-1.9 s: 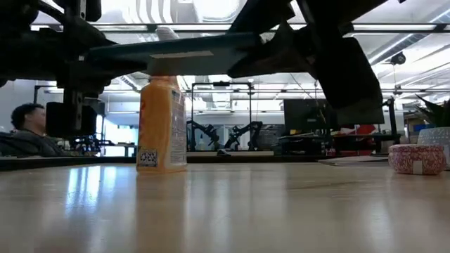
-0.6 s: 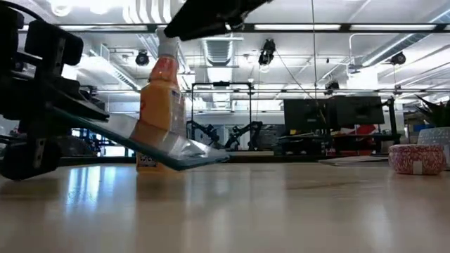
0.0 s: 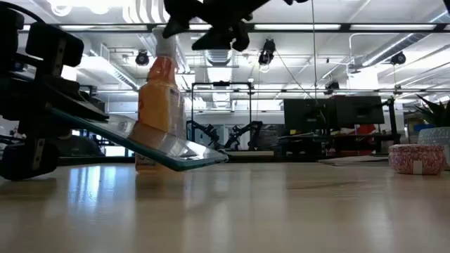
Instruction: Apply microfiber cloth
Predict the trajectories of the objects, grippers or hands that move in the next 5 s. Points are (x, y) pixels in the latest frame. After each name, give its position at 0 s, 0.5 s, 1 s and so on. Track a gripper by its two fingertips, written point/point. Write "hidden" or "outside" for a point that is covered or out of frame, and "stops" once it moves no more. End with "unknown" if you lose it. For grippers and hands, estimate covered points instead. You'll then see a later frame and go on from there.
teal-cased tablet: (142, 141) (144, 141) (145, 142) (146, 143) (146, 141) (146, 140) (147, 140) (148, 139) (147, 139) (146, 140) (157, 125)
orange Lysol spray bottle: (162, 110) (169, 111) (176, 112) (182, 113) (182, 113) (183, 113) (186, 113) (190, 112) (207, 109) (227, 106) (243, 89)
left gripper: (110, 117)/(100, 128) (109, 117)/(99, 128) (109, 117)/(98, 128) (109, 117)/(97, 129) (109, 116)/(97, 128) (109, 116)/(97, 128) (111, 116)/(99, 128) (112, 116)/(101, 127) (111, 116)/(99, 127) (110, 115)/(98, 127) (123, 104)/(111, 114)
right gripper: (164, 37)/(192, 48) (167, 43)/(194, 49) (170, 49)/(196, 51) (174, 49)/(198, 45) (192, 54)/(214, 55) (174, 66)/(204, 76) (171, 77)/(200, 82) (167, 89)/(196, 89) (182, 85)/(205, 82) (198, 82)/(216, 75) (212, 56)/(232, 51)

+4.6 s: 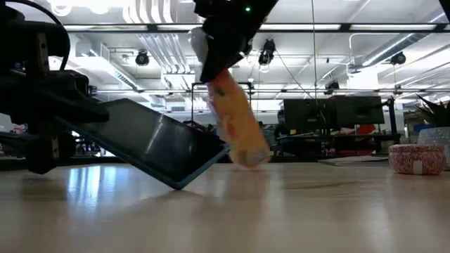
teal-cased tablet: (146, 140) (160, 121) (173, 103) (173, 98) (151, 115) (143, 125) (157, 124) (170, 124) stops
orange Lysol spray bottle: (231, 105) (246, 85) (261, 65) (267, 58) (258, 72) (250, 82) (241, 86) (233, 91) stops
left gripper: (110, 115)/(98, 127) (126, 101)/(115, 111) (142, 88)/(132, 95) (146, 81)/(136, 86) (132, 86)/(121, 87) (128, 91)/(118, 89) (141, 94)/(130, 94) (154, 98)/(143, 99) stops
right gripper: (202, 82)/(218, 73) (215, 50)/(236, 45) (228, 19)/(253, 17) (231, 1)/(253, 7) (220, 4)/(227, 25) (222, 14)/(218, 36) (242, 33)/(237, 40) (262, 52)/(255, 43) (277, 77)/(291, 69) (306, 103)/(289, 88) (274, 112)/(271, 82)

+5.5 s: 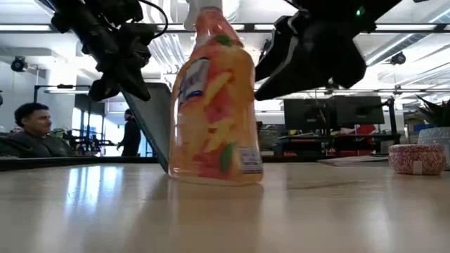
teal-cased tablet: (162, 125) (165, 110) (161, 91) (160, 78) (161, 77) (163, 79) (162, 68) (163, 64) (163, 59) stops
orange Lysol spray bottle: (214, 86) (210, 86) (210, 86) (208, 86) (205, 86) stops
left gripper: (148, 100)/(139, 101) (153, 84)/(142, 86) (150, 67)/(140, 70) (145, 57)/(136, 62) (145, 59)/(137, 65) (149, 65)/(140, 70) (152, 55)/(142, 62) (150, 53)/(141, 59) (149, 46)/(139, 53) stops
right gripper: (255, 98)/(250, 79) (241, 40)/(253, 38) (219, 10)/(226, 14) (213, 0)/(218, 15) (203, 0)/(214, 16) (193, 1)/(202, 18) (189, 4)/(180, 21) (188, 5)/(173, 22) (185, 4)/(174, 26) (185, 1)/(174, 27) (187, 0)/(176, 28)

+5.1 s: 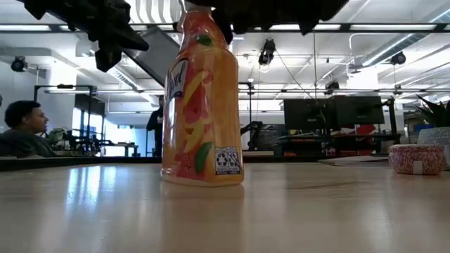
teal-cased tablet: (163, 60) (163, 60) (163, 58) (163, 56) (166, 51) (166, 53) (165, 53) (162, 53) (159, 53) stops
left gripper: (148, 49)/(139, 54) (148, 49)/(139, 54) (148, 45)/(140, 52) (148, 42)/(140, 49) (151, 35)/(143, 43) (151, 37)/(143, 45) (150, 38)/(142, 46) (147, 37)/(139, 44) (144, 35)/(136, 41) (144, 33)/(135, 39) (144, 31)/(135, 37)
right gripper: (187, 0)/(176, 28) (188, 0)/(178, 28) (192, 0)/(177, 28) (196, 0)/(176, 28) (191, 1)/(175, 31) (193, 0)/(172, 27) (191, 0)/(171, 26) stops

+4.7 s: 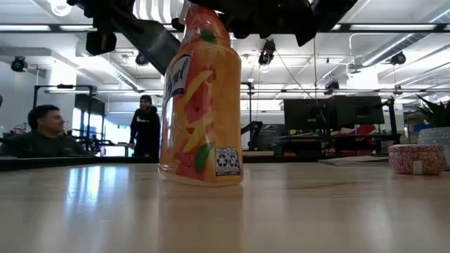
teal-cased tablet: (159, 51) (158, 49) (157, 47) (153, 47) (139, 52) (129, 53) (132, 39) (132, 34) (131, 47) (142, 58) (152, 69)
left gripper: (143, 32)/(135, 38) (144, 30)/(135, 36) (144, 28)/(134, 33) (141, 27)/(131, 32) (126, 30)/(116, 33) (115, 30)/(105, 31) (117, 15)/(108, 19) (117, 10)/(108, 14) (119, 23)/(108, 25) (130, 38)/(121, 43) (141, 53)/(134, 61)
right gripper: (188, 0)/(172, 23) (186, 1)/(173, 23) (185, 1)/(173, 23) (184, 2)/(173, 24) (183, 3)/(173, 26) (182, 3)/(173, 28) (182, 2)/(173, 27) (178, 8)/(174, 25) (180, 6)/(174, 30) (179, 10)/(175, 36) (177, 13)/(176, 42)

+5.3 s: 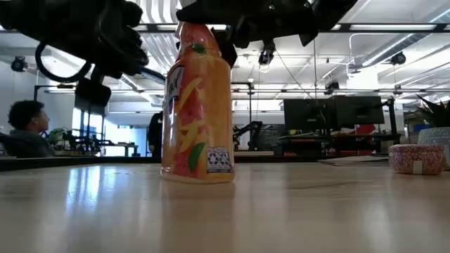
teal-cased tablet: (159, 76) (164, 69) (167, 68) (167, 69) (168, 70) (168, 71) (169, 72) (168, 70) (167, 67) (165, 66) (166, 61)
orange Lysol spray bottle: (198, 90) (198, 91) (198, 92) (197, 96) (196, 99) (196, 99) (195, 99) (195, 99) (194, 97) stops
left gripper: (148, 63)/(142, 72) (151, 56)/(145, 64) (152, 56)/(146, 63) (152, 57)/(146, 64) (152, 58)/(146, 65) (152, 59)/(146, 66) (152, 60)/(146, 67) (152, 59)/(146, 65) (152, 54)/(146, 61) (152, 49)/(145, 58) (154, 47)/(147, 55)
right gripper: (176, 15)/(177, 45) (177, 20)/(177, 46) (179, 29)/(181, 51) (179, 40)/(186, 59) (182, 41)/(190, 59) (190, 35)/(195, 53) (198, 29)/(200, 48) (192, 22)/(192, 46) (184, 16)/(167, 42) (181, 9)/(165, 38) (181, 14)/(167, 40)

